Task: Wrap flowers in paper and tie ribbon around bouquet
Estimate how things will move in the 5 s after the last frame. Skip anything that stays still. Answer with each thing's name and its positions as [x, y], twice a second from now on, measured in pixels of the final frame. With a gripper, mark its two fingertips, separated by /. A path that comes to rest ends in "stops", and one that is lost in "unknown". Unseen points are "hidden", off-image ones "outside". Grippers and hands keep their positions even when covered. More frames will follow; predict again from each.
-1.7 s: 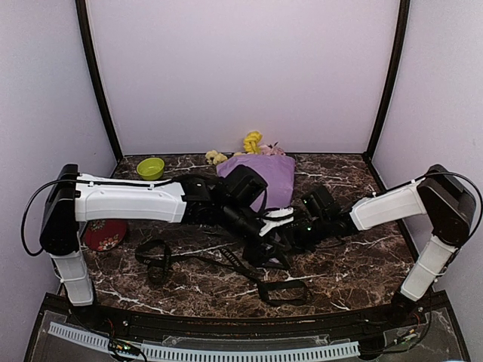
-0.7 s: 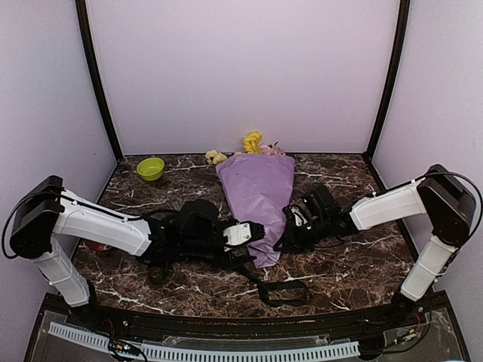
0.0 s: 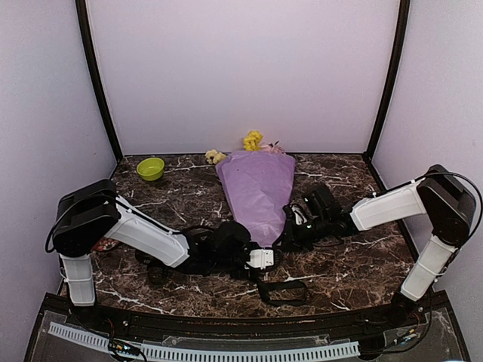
robot's left gripper: [262, 251]/[262, 264] [263, 254]/[263, 255] [262, 256]/[262, 257] [261, 256]/[262, 265] [243, 220]/[248, 236] [235, 220]/[242, 226] [237, 218]/[245, 224] [237, 206]/[247, 207] [243, 212]/[249, 212] [243, 214]/[243, 214] [231, 219]/[232, 219]
robot's right gripper: [274, 247]/[274, 247] [275, 245]/[277, 245] [294, 252]/[305, 254] [276, 219]/[292, 217] [273, 224]/[288, 222] [266, 230]/[280, 227] [256, 232]/[270, 229] [256, 234]/[269, 231] stops

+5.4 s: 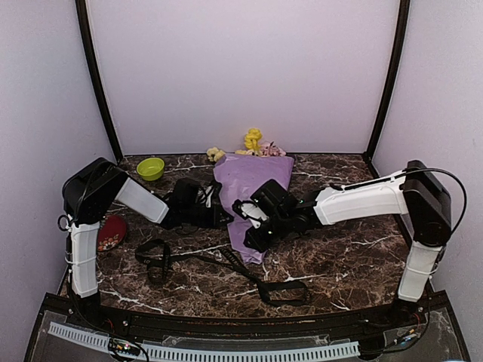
black ribbon: [219, 267] [219, 267] [219, 267] [221, 265] [228, 259] [234, 253] [236, 248] [244, 243] [262, 240] [256, 254] [255, 257]
robot's right gripper: [246, 244]/[249, 242] [265, 265]/[266, 264] [279, 270]/[282, 267] [270, 317]/[277, 303] [280, 296]/[280, 296] [305, 180]/[305, 180] [311, 188]/[312, 188] [314, 139]/[314, 139] [312, 138]/[312, 138] [331, 197]/[331, 197] [319, 217]/[341, 212]

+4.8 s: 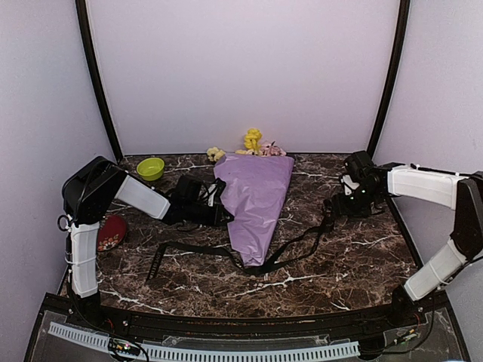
robot's left gripper: [231, 219]/[231, 219] [231, 219]/[231, 219] [231, 219]/[231, 219] [231, 218]/[231, 218] [231, 218]/[231, 219] [231, 218]/[231, 218] [231, 218]/[231, 218] [231, 218]/[231, 218] [219, 211]/[228, 215] [220, 251]/[223, 267] [219, 240]/[224, 256]
robot's right gripper: [331, 215]/[349, 215] [291, 230]/[310, 218] [281, 244]/[293, 232] [297, 237]/[297, 236] [325, 214]/[329, 213] [292, 201]/[315, 200] [263, 232]/[274, 237] [262, 235]/[262, 236] stops

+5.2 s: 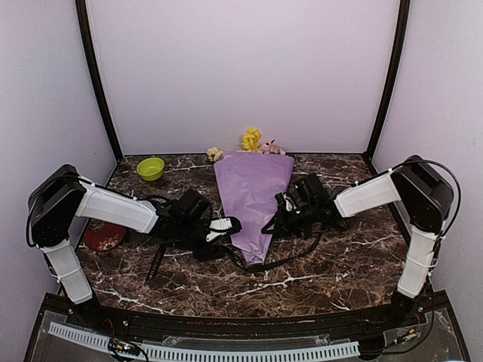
flower bouquet in purple paper: [253, 192] [253, 192] [255, 194] [257, 197] [259, 198] stops
black ribbon: [263, 253] [263, 251] [251, 241] [240, 230] [243, 225] [256, 223] [261, 224] [263, 225] [263, 225] [276, 216] [275, 214]
robot's left gripper: [219, 240]/[224, 256] [231, 246]/[232, 249] [226, 236]/[227, 236] [195, 204]/[196, 204] [191, 198]/[192, 198] [257, 188]/[258, 188] [252, 214]/[253, 214] stops
robot's right gripper: [263, 232]/[263, 232] [264, 231]/[264, 231] [267, 226]/[267, 226] [270, 233]/[271, 233] [273, 241]/[273, 241] [273, 241]/[274, 241] [279, 235]/[287, 237] [305, 187]/[322, 187] [309, 212]/[317, 209] [337, 148]/[337, 148] [255, 164]/[256, 164]

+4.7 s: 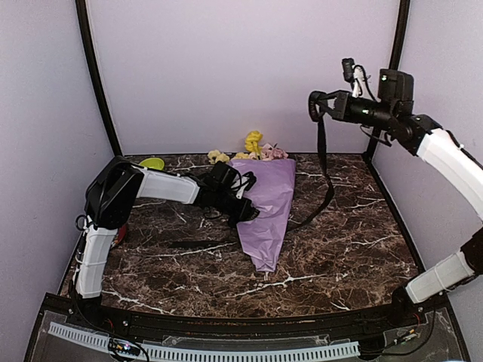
black ribbon: [283, 211] [267, 216] [254, 219] stops
robot's left gripper: [253, 215]/[253, 215] [251, 217]/[252, 217] [249, 219]/[249, 219] [243, 209]/[243, 209] [242, 206]/[243, 206] [243, 206]/[244, 206] [244, 205]/[245, 205] [245, 206]/[245, 206] [239, 205]/[248, 212] [209, 238]/[222, 247] [215, 240]/[215, 241]
robot's right gripper: [313, 104]/[313, 104] [257, 179]/[257, 179] [250, 187]/[250, 187] [242, 189]/[243, 189] [240, 188]/[250, 193] [249, 198]/[255, 201] [242, 202]/[249, 205] [246, 208]/[252, 210] stops

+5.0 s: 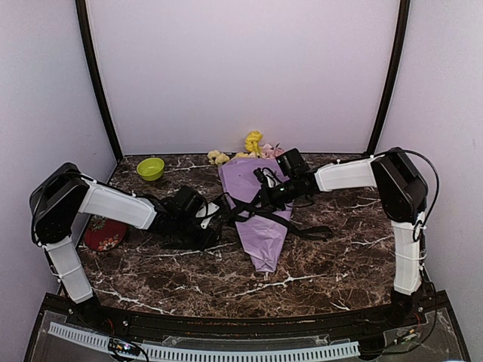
black ribbon: [254, 218] [256, 215] [260, 210] [260, 210] [260, 210] [260, 210] [260, 211] [260, 211] [260, 213] [261, 213] [260, 207]
robot's left gripper: [215, 241]/[216, 241] [211, 212]/[211, 212] [246, 162]/[246, 162] [253, 169]/[253, 170] [252, 170]/[252, 171] [238, 161]/[242, 165] [210, 168]/[218, 175] [255, 190]/[257, 211] [255, 206]/[255, 221] [254, 212]/[254, 212] [253, 194]/[253, 195]
robot's right gripper: [248, 210]/[248, 210] [248, 210]/[248, 210] [246, 209]/[251, 212] [266, 190]/[274, 195] [257, 179]/[262, 182] [258, 183]/[258, 183] [263, 186]/[263, 186] [264, 191]/[264, 191] [264, 192]/[264, 192] [262, 198]/[262, 198] [257, 206]/[263, 208]

